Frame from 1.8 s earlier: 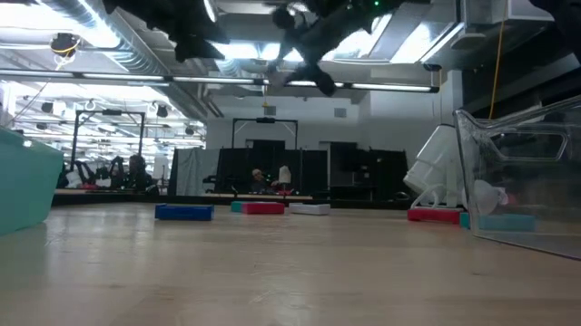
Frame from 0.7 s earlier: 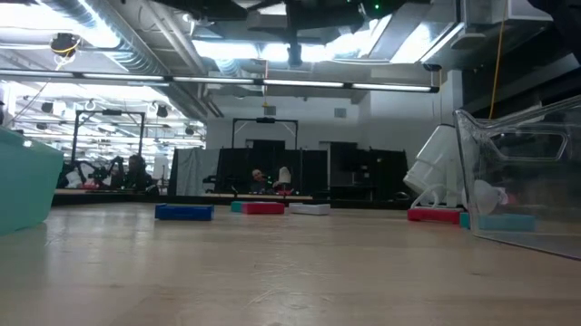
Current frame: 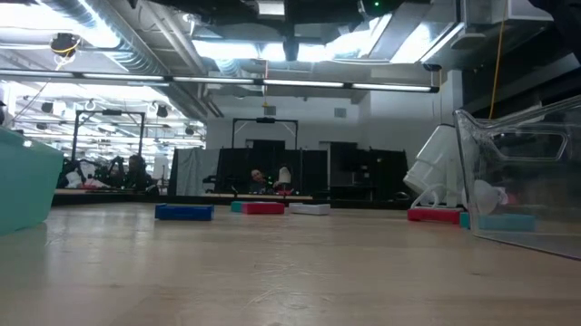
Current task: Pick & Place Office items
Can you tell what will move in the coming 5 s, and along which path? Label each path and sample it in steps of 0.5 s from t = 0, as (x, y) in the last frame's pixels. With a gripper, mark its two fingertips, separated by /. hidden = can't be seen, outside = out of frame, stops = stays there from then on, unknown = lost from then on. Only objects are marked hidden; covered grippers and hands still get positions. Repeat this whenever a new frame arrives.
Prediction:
white small box: (270, 7) (270, 7) (252, 6) (213, 39) (139, 85) (68, 91) (36, 126) hidden hidden hidden hidden
robot's left gripper: (255, 19)/(257, 15) (256, 16)/(258, 12) (255, 18)/(257, 14) (235, 55)/(236, 52) (122, 100)/(110, 90) (65, 105)/(48, 86) (17, 145)/outside (21, 175)/outside (49, 120)/(38, 80) (160, 29)/outside (155, 25)/outside
robot's right gripper: outside/(244, 11) outside/(244, 9) outside/(249, 33) (260, 19)/(266, 52) (264, 24)/(269, 54) (267, 12)/(268, 44) (268, 8)/(268, 41) (265, 2)/(264, 36) outside/(262, 33) (301, 102)/(318, 113) (292, 151)/(311, 156)

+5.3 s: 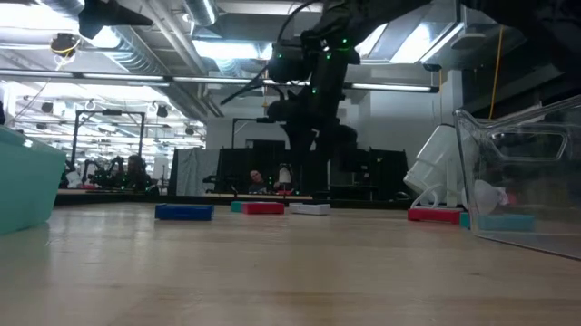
white small box: (310, 209) (310, 209) (310, 209) (310, 209) (308, 208) (300, 165) (305, 105) (369, 54) (499, 29) (570, 33) hidden
robot's left gripper: (155, 24)/outside (154, 25)/outside (154, 25)/outside (154, 24)/outside (153, 27)/outside (153, 27)/outside (154, 27)/outside (153, 21)/outside (152, 17)/outside (153, 14)/outside (155, 40)/(157, 5)
robot's right gripper: (293, 168)/(312, 171) (293, 183)/(311, 186) (296, 194)/(313, 196) (297, 210)/(315, 210) (301, 210)/(310, 211) (287, 167)/(296, 176) (299, 61)/(306, 81) (343, 57)/(355, 77) outside outside (548, 108)/outside

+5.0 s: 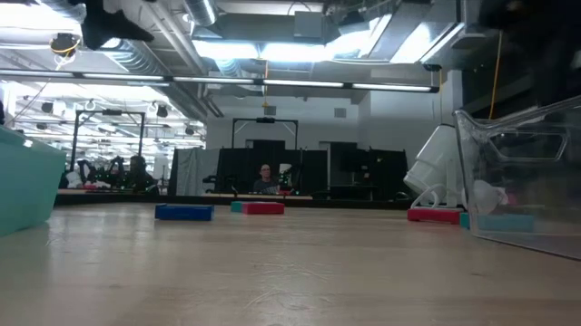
blue small box: (184, 212) (184, 212) (184, 212) (185, 212) (195, 207) (326, 236) (505, 290) (505, 290) (505, 290) (505, 290) (495, 288)
robot's left gripper: (155, 40)/(157, 5) (164, 113)/(161, 97) (174, 186)/(160, 186) (185, 204)/(180, 209) (183, 222)/(178, 228) (276, 126)/(276, 123) (300, 87)/(301, 78) (308, 100)/(282, 63) (420, 104)/(380, 70) (470, 165)/(436, 138) (453, 240)/(430, 252)
robot's right gripper: (548, 108)/outside (430, 1)/(456, 41) outside/(451, 33) outside/(448, 28) outside/(444, 22) outside outside outside outside outside outside

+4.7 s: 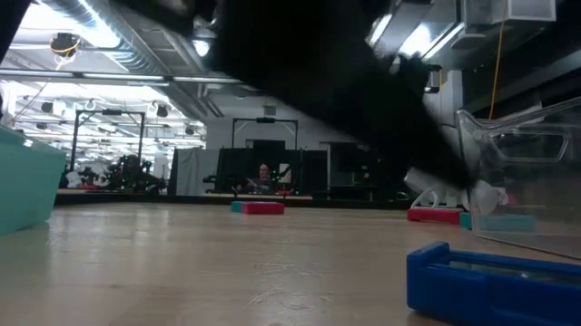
blue small box: (505, 290) (489, 287) (483, 290) (483, 292) (489, 289) (497, 200) (502, 89) (507, 5) (532, 66) (549, 208) (559, 225)
robot's left gripper: (464, 191)/(437, 180) (456, 243)/(431, 257) (484, 231)/(472, 236) (469, 263)/(459, 297) outside (497, 290)/(523, 287) outside outside (528, 78)/(543, 51) (524, 70)/(551, 19) outside

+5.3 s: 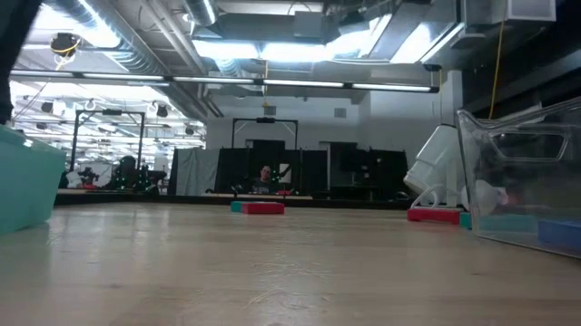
robot's left gripper: outside outside (202, 6)/outside (206, 24)/(211, 1) (206, 24)/(211, 0) (207, 17)/outside (207, 17)/outside (208, 16)/outside (217, 24)/(221, 0) (220, 19)/outside (221, 17)/outside
robot's right gripper: outside outside (352, 99)/(372, 104) (384, 179)/(405, 183) (412, 208)/(431, 214) (381, 171)/(401, 187) (394, 183)/(413, 196) (425, 211)/(443, 221) (426, 221)/(450, 228) (438, 226)/(452, 228) (434, 221)/(444, 223)

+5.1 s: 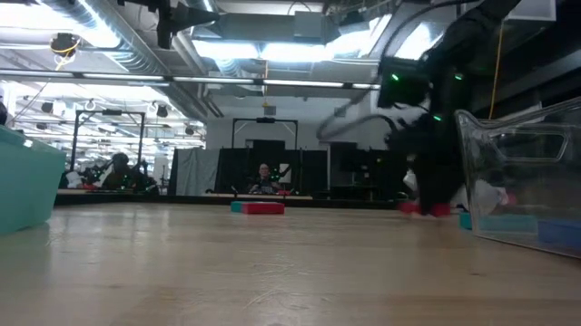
red small box: (425, 208) (320, 72) (451, 51) (556, 34) hidden hidden hidden hidden hidden hidden hidden
robot's left gripper: (221, 17)/outside (221, 16)/outside (221, 20)/outside (220, 21)/outside (220, 24)/outside (220, 24)/outside (220, 24)/outside (221, 21)/outside (220, 24)/outside (219, 29)/(223, 4) (218, 31)/(222, 6)
robot's right gripper: (420, 212)/(431, 214) (313, 61)/(319, 81) outside/(406, 27) outside outside outside/(579, 47) outside/(393, 9) (327, 18)/(335, 43) (469, 150)/(476, 155) (516, 187)/(517, 187) (531, 200)/(531, 200)

